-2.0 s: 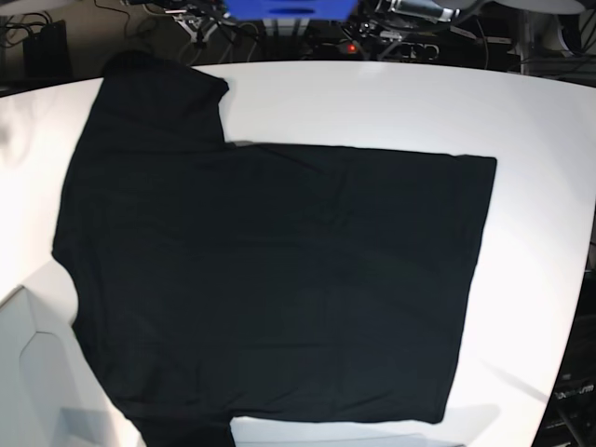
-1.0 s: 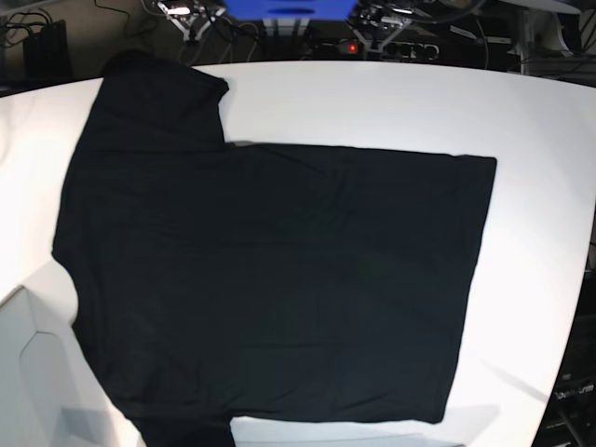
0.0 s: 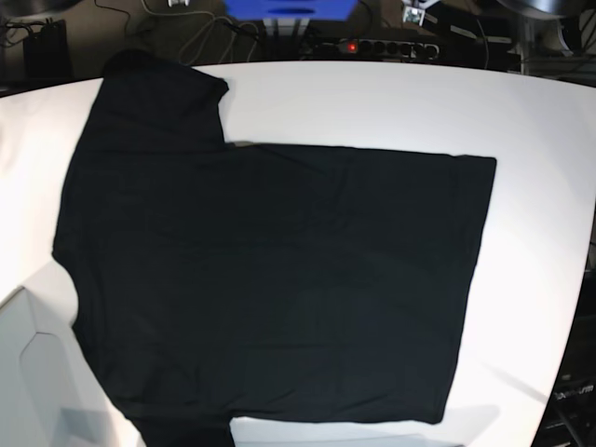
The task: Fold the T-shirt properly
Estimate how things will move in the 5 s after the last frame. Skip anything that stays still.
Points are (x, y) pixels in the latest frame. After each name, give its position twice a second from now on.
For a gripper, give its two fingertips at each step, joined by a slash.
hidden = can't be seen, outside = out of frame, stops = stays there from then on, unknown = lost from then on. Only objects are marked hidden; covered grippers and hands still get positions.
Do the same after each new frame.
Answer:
robot's left gripper: outside (444, 40)/(444, 40) (502, 107)/(470, 106) (516, 155)/(488, 165) (499, 162)/(472, 173) (476, 169)/(475, 170) (475, 163)/(474, 163) (475, 162)/(474, 163) (475, 162)/(474, 163) (477, 157)/(476, 157) (497, 160)/(496, 160)
robot's right gripper: outside outside (158, 48)/(153, 49) (167, 78)/(142, 81) (158, 83)/(134, 86) (127, 93)/(99, 94) (120, 124)/(88, 124) (108, 121)/(79, 120) (116, 117)/(103, 118) (92, 129)/(90, 130) (81, 155)/(79, 155)

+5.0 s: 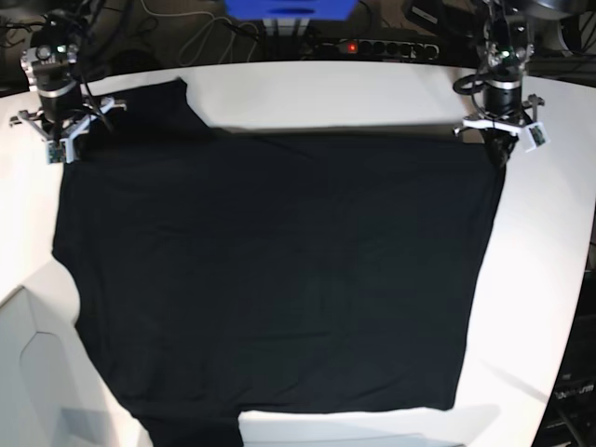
black T-shirt: (262, 263) (266, 251) (268, 282) (279, 311) (279, 315) (279, 314) (279, 314) (279, 314) (279, 314) (279, 311) (277, 294)
robot's left gripper: (497, 160)/(496, 160) (504, 136)/(503, 136) (514, 190)/(514, 191) (523, 243)/(522, 243) (500, 265)/(499, 265) (503, 270)/(502, 270) (494, 268)/(481, 275) (495, 225)/(467, 238) (494, 221)/(467, 234) (485, 227)/(474, 232) (480, 231)/(478, 232)
robot's right gripper: (81, 155)/(79, 155) (63, 146)/(61, 146) (78, 218)/(75, 219) (101, 294)/(99, 295) (114, 332)/(112, 333) (137, 338)/(136, 339) (144, 328)/(137, 330) (137, 315)/(113, 323) (117, 295)/(93, 302) (87, 272)/(65, 275) (85, 247)/(64, 250)

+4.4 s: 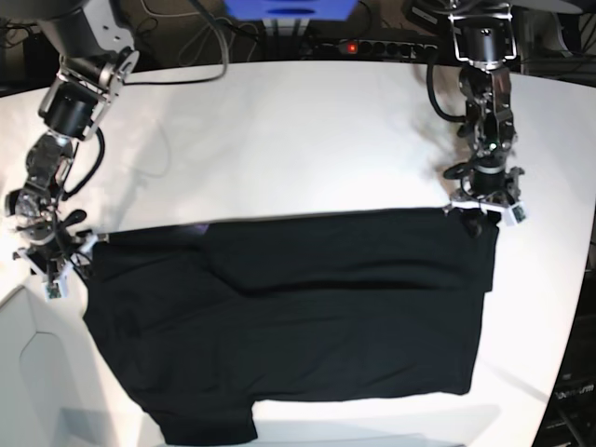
black T-shirt: (279, 314) (278, 298) (276, 282) (274, 265) (273, 248) (272, 231) (273, 213) (275, 198) stops
robot's left gripper: (489, 226)/(470, 235) (480, 230)/(478, 232) (481, 220)/(479, 221) (508, 184)/(506, 185) (527, 222)/(525, 223) (510, 156)/(508, 158) (501, 115)/(499, 116) (503, 103)/(495, 108) (539, 123)/(523, 134) (556, 240)/(530, 262) (520, 278)/(494, 297)
robot's right gripper: (92, 276)/(69, 280) (84, 251)/(62, 254) (81, 237)/(77, 237) (68, 199)/(64, 200) (34, 264)/(30, 265) (48, 180)/(44, 181) (58, 143)/(54, 144) (61, 131)/(53, 133) (59, 136)/(40, 141) (88, 279)/(69, 282) (123, 310)/(104, 309)

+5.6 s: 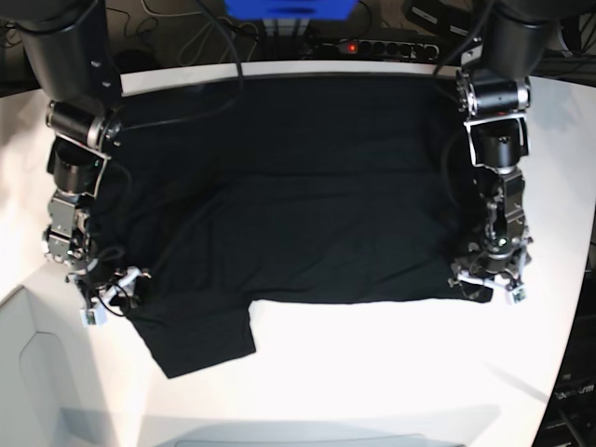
black T-shirt: (275, 197) (274, 191) (273, 185) (271, 174) (266, 158) stops
robot's left gripper: (499, 277)/(471, 292) (475, 286)/(473, 286) (495, 283)/(493, 283) (503, 231)/(502, 232) (498, 177)/(497, 178) (522, 165)/(505, 178) (522, 185)/(506, 199) (510, 187)/(499, 195) (508, 190)/(507, 191) stops
robot's right gripper: (142, 299)/(122, 300) (133, 295)/(130, 295) (113, 304)/(109, 305) (109, 261)/(106, 262) (115, 212)/(112, 213) (126, 215)/(105, 224) (131, 215)/(111, 225) (131, 216)/(110, 225) (116, 242)/(94, 250) (136, 244)/(113, 254) (145, 249)/(123, 257)

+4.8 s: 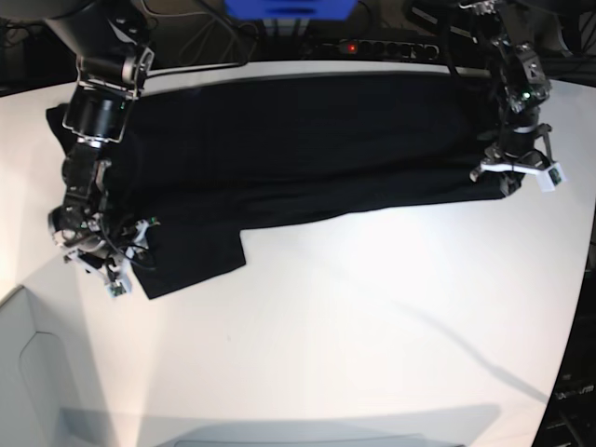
black T-shirt: (268, 158) (270, 156) (272, 155) (275, 149) (276, 146) (276, 145) stops
robot's left gripper: (510, 193)/(509, 194) (510, 193)/(509, 194) (514, 197)/(513, 198) (521, 178)/(520, 179) (521, 172)/(520, 172) (513, 142)/(512, 142) (514, 134)/(513, 135) (509, 131)/(508, 131) (523, 123)/(500, 135) (527, 127)/(500, 142) (507, 119)/(488, 129)
robot's right gripper: (143, 248)/(120, 257) (128, 255)/(126, 256) (101, 244)/(98, 245) (75, 180)/(73, 180) (89, 140)/(87, 141) (87, 135)/(85, 136) (84, 128)/(81, 129) (86, 129)/(83, 129) (79, 122)/(57, 128) (116, 150)/(93, 155) (120, 147)/(98, 152)

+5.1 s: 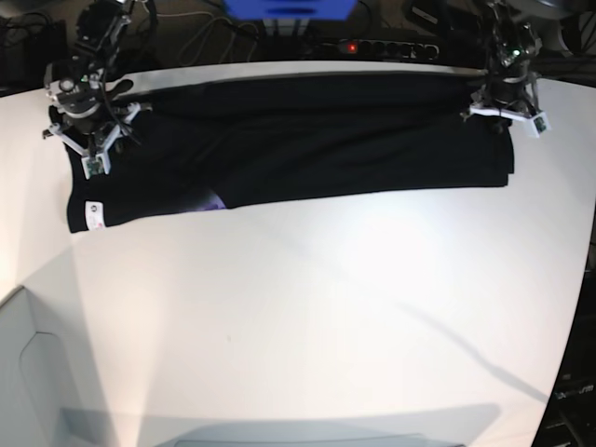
black T-shirt: (277, 142) (292, 157) (245, 165) (221, 167) (210, 168) stops
robot's left gripper: (500, 122)/(491, 127) (521, 148)/(518, 149) (381, 149)/(378, 150) (280, 183)/(277, 182) (229, 175)/(226, 174) (229, 189)/(201, 175) (296, 200)/(266, 190) (217, 210)/(190, 198) (253, 215)/(225, 200) (335, 183)/(308, 175) (334, 182)/(307, 175)
robot's right gripper: (121, 147)/(99, 153) (125, 160)/(104, 165) (128, 161)/(107, 166) (128, 161)/(107, 167) (128, 164)/(107, 170) (128, 165)/(107, 170) (128, 167)/(107, 172) (128, 168)/(107, 173) (108, 193)/(85, 199) (109, 198)/(80, 205) (96, 190)/(69, 193)

